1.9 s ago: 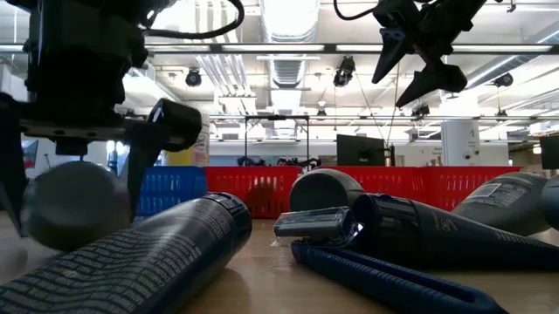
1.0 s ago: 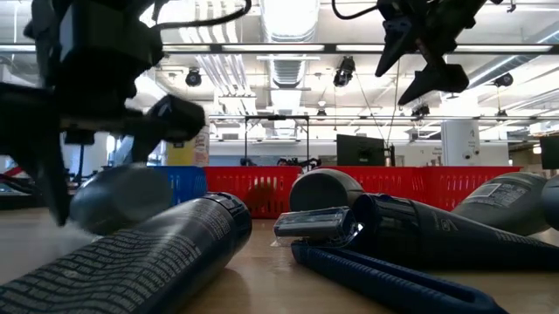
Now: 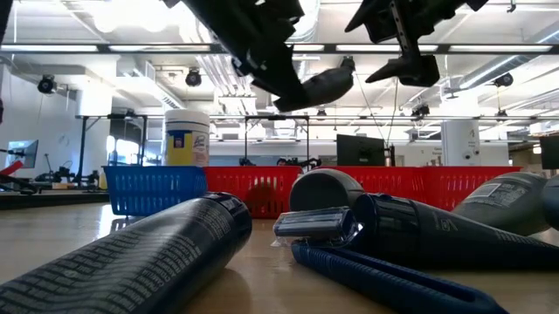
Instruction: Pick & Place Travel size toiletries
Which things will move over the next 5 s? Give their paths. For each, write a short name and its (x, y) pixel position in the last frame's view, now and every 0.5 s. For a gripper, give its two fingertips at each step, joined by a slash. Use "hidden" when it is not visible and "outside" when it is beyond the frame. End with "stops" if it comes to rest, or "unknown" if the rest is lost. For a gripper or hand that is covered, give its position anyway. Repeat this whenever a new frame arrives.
gray toiletry bottle: (318, 89) (330, 76) (339, 65) (356, 73) (423, 112) (444, 147) (448, 167) (452, 187) (454, 199) stops
robot's left gripper: (298, 100)/(305, 100) (317, 82)/(325, 78) (317, 82)/(326, 78) (316, 82)/(327, 77) (289, 91)/(300, 84) (280, 96)/(294, 88) (275, 99)/(288, 92) (271, 107)/(279, 104) (272, 106)/(276, 106) (269, 115)/(264, 115) (258, 130)/(256, 129)
robot's right gripper: (347, 34)/(366, 81) (335, 35)/(353, 78) (332, 45)/(346, 77) (339, 55)/(351, 79) (432, 96)/(447, 112) (433, 140)/(448, 152) (406, 146)/(428, 163) (391, 97)/(416, 120) (494, 73)/(537, 108) outside outside

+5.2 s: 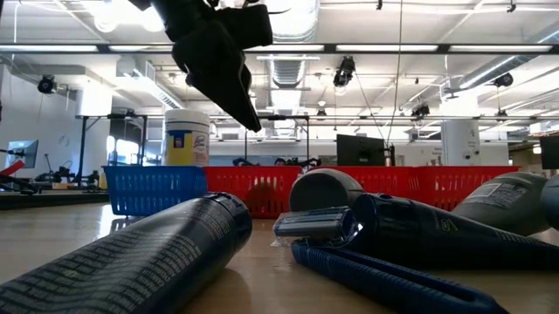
gray toiletry bottle: (554, 202) (554, 202) (551, 202) (546, 184) (528, 136) (476, 78) (458, 154) (470, 192) (472, 199) stops
gray toiletry bottle: (501, 205) (501, 205) (501, 205) (501, 205) (501, 205) (501, 205) (501, 205) (501, 205) (501, 205) (501, 205) (499, 182)
robot's left gripper: (258, 128)/(255, 125) (254, 128)/(242, 123) (243, 106)/(227, 98) (234, 41)/(229, 20) (222, 13)/outside (218, 14)/outside (215, 13)/outside (214, 18)/(219, 3) (208, 40)/(214, 27) (206, 45)/(212, 32) (205, 46)/(211, 34)
robot's right gripper: outside outside outside outside outside (447, 94)/(479, 104) (432, 149)/(460, 154) (435, 159)/(470, 164) (534, 108)/(472, 127) outside/(467, 190) outside/(508, 225)

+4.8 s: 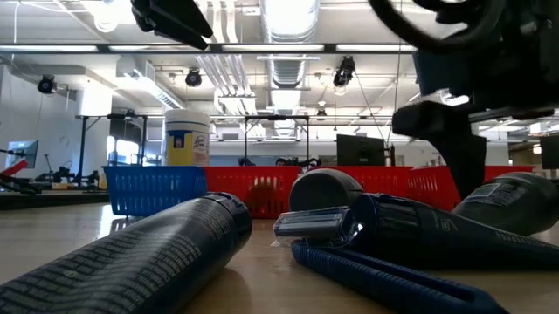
gray toiletry bottle: (501, 205) (495, 147) (452, 118) (463, 157) (463, 179) stops
gray toiletry bottle: (327, 199) (327, 199) (327, 199) (327, 199) (327, 199) (327, 199) (319, 199) (319, 199) (353, 181) (405, 151) (439, 137)
robot's left gripper: (206, 45)/(212, 32) (205, 46)/(211, 34) (205, 46)/(211, 34) (206, 46)/(212, 33) (204, 47)/(210, 35) (169, 50)/(160, 40) (151, 51)/(139, 39) (152, 49)/(141, 38) (154, 48)/(145, 36) (158, 43)/(151, 30) (159, 43)/(151, 29)
robot's right gripper: outside/(480, 218) outside/(509, 164) (438, 123)/(468, 135) (441, 146)/(482, 157) (384, 90)/(431, 121) (289, 132)/(358, 159) (283, 157)/(376, 176) (279, 194)/(372, 211) (318, 197)/(367, 203) (408, 104)/(438, 102) (418, 151)/(448, 145)

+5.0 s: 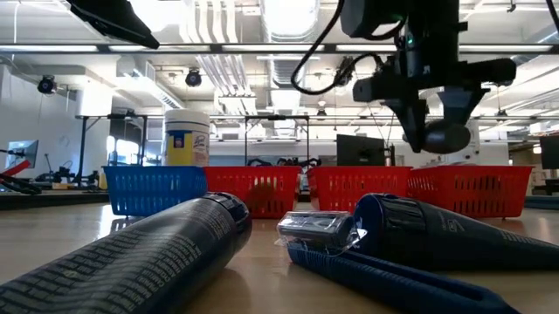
gray toiletry bottle: (439, 137) (430, 161) (430, 161) (430, 161) hidden hidden (430, 161) stops
dark blue tube: (451, 236) (451, 236) (451, 236) (451, 236) (451, 236) (458, 201) (471, 120) (409, 92) (352, 121) (354, 180) (356, 204)
robot's right gripper: (418, 151)/(448, 145) (403, 141)/(446, 135) (364, 42)/(395, 87) (523, 124)/(461, 157) (457, 210)/(407, 192) (462, 277)/(424, 248) (456, 183)/(441, 181) (353, 82)/(366, 84) (329, 117)/(343, 120) (332, 152)/(355, 157) (297, 79)/(316, 98)

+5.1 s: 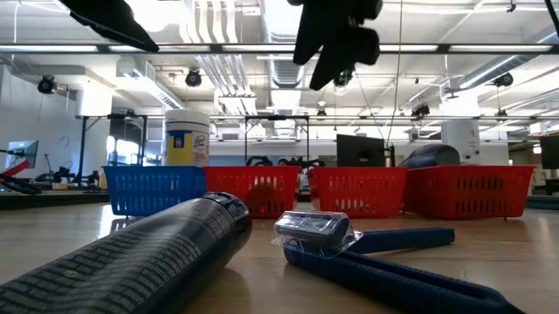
dark blue tube: (135, 263) (135, 263) (135, 263) (135, 263) (128, 263) (117, 261) (105, 260) hidden hidden hidden hidden
robot's left gripper: (158, 47)/(150, 35) (138, 92)/(127, 66) (148, 104)/(152, 53) (144, 137)/(182, 94) (167, 190)/(233, 164) (180, 247)/(260, 224) (176, 257)/(231, 247) (213, 151)/(240, 137) outside outside outside
robot's right gripper: (300, 65)/(315, 88) (376, 50)/(401, 64) (490, 36)/(526, 51) (542, 20)/outside (556, 12)/outside (556, 15)/outside (555, 14)/outside outside outside outside outside

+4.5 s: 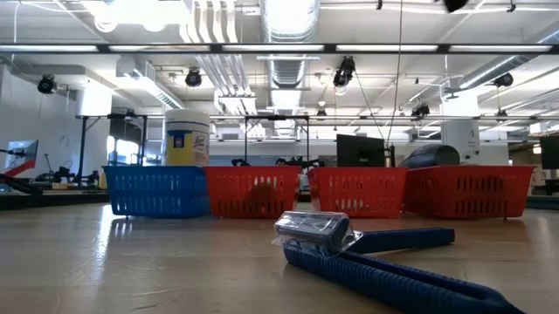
dark blue tube: hidden hidden hidden hidden (371, 2) (374, 5) (373, 25) (366, 72) (360, 120) (359, 167) (356, 197)
robot's left gripper: outside outside outside outside outside outside outside (242, 10)/outside (215, 19)/(242, 2) (215, 19)/(241, 3) (218, 25)/(229, 15)
robot's right gripper: outside outside outside outside outside outside outside (335, 55)/(335, 55) (360, 134)/(360, 134) (354, 141)/(365, 148) (373, 78)/(386, 104)

